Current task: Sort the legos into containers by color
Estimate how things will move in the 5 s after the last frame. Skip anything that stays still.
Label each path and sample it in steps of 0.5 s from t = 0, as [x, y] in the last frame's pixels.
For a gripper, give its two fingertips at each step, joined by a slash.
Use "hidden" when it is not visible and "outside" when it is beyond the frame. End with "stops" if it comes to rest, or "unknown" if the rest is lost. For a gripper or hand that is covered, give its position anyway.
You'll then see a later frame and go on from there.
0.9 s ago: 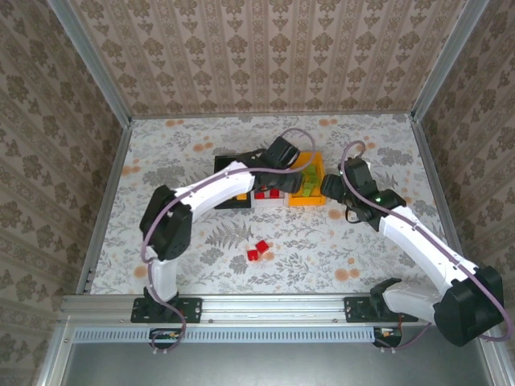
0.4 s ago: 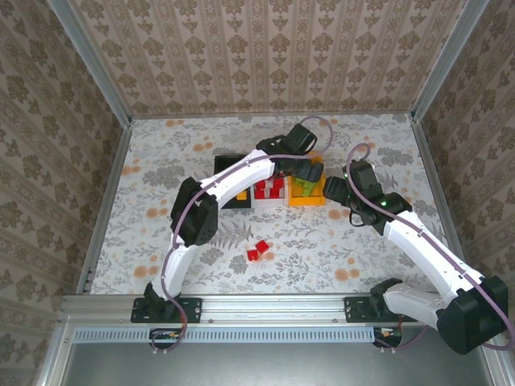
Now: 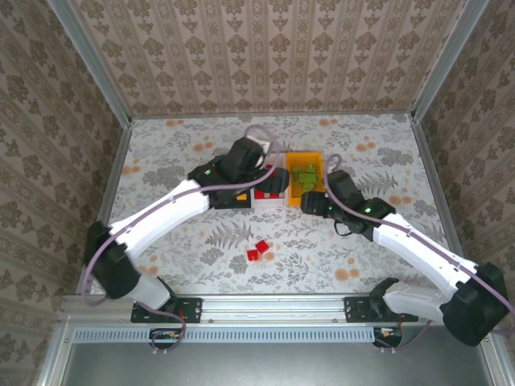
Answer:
red lego brick: [262, 246] hidden [262, 248] hidden hidden hidden hidden hidden [266, 189] [266, 189] hidden
robot's left gripper: [256, 170]/[284, 177] [207, 216]/[236, 217] [200, 224]/[228, 222] [198, 226]/[225, 223] [197, 228]/[225, 225] [199, 229]/[226, 226] [198, 230]/[225, 227] [191, 230]/[218, 225] stops
robot's right gripper: [306, 200]/[329, 202] [260, 247]/[280, 239] [252, 240]/[271, 233] [265, 244]/[281, 238] [275, 244]/[286, 241] [266, 202]/[276, 200] [259, 175]/[278, 173] [247, 227]/[267, 217] [246, 257]/[261, 247] [254, 252]/[260, 248] [261, 181]/[267, 179]

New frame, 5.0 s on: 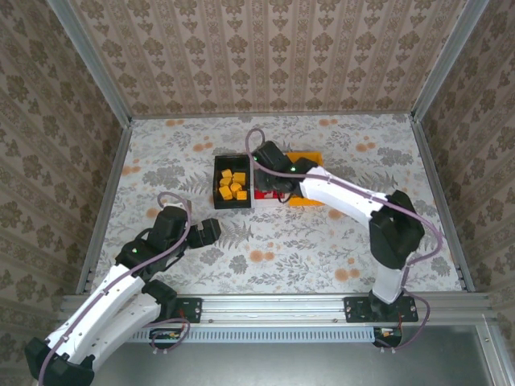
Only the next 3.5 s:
robot's left gripper: [188, 231]/[214, 226] [188, 230]/[215, 224] [177, 200]/[206, 194] [146, 182]/[175, 179] [151, 188]/[179, 187] [149, 183]/[177, 181] stops
robot's right gripper: [261, 180]/[267, 179] [254, 169]/[274, 166] [285, 173]/[315, 173] [321, 175]/[352, 180] [368, 180]/[399, 190] [356, 182]/[385, 187] [349, 176]/[377, 179] [349, 175]/[377, 178]

